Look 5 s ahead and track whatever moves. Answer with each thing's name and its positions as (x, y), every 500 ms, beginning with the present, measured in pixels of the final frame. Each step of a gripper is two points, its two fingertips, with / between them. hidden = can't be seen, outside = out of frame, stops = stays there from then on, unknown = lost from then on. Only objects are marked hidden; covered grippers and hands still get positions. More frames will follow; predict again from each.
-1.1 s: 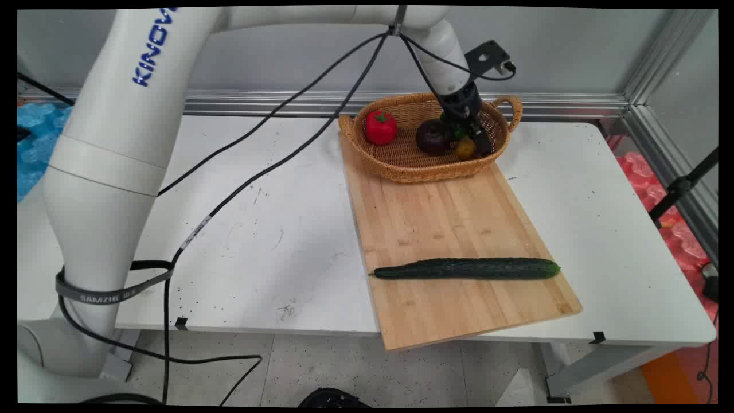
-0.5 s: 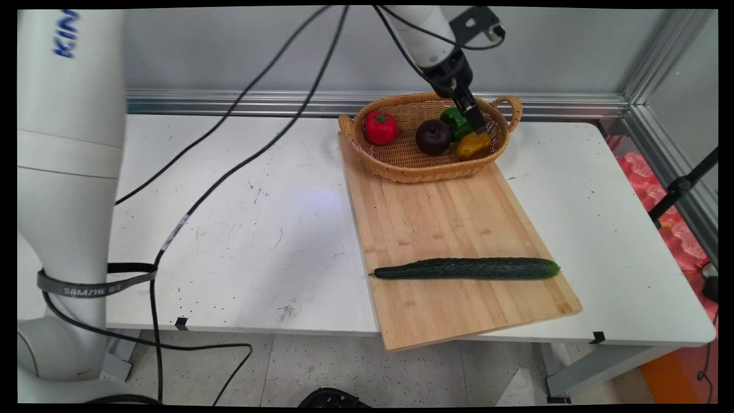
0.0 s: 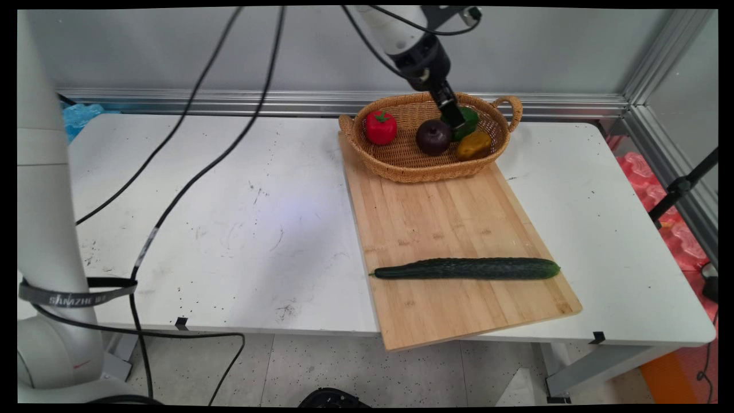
long green cucumber: (469, 268) (469, 268) (469, 268) (469, 268) (469, 268) (469, 268) (469, 268) (468, 258) (468, 245) (467, 233) (450, 168)
black robot gripper: (461, 127)/(446, 106) (427, 139)/(418, 108) (414, 180)/(407, 140) (402, 222)/(397, 174) (415, 256)/(411, 205) (450, 272)/(445, 233) (464, 280)/(459, 249) (465, 270)/(461, 244) (464, 256)/(461, 236) (463, 243)/(461, 228) (449, 179)/(446, 163)

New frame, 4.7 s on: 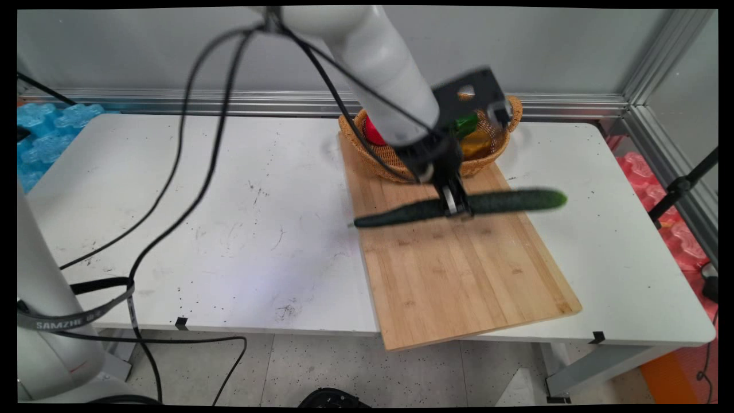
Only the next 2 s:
long green cucumber: (462, 205) (440, 139) (428, 118) (432, 121) (434, 134)
black robot gripper: (461, 217)/(458, 201) (440, 149)/(436, 134) (428, 126)/(425, 113) (432, 128)/(429, 116) (443, 145)/(436, 126)

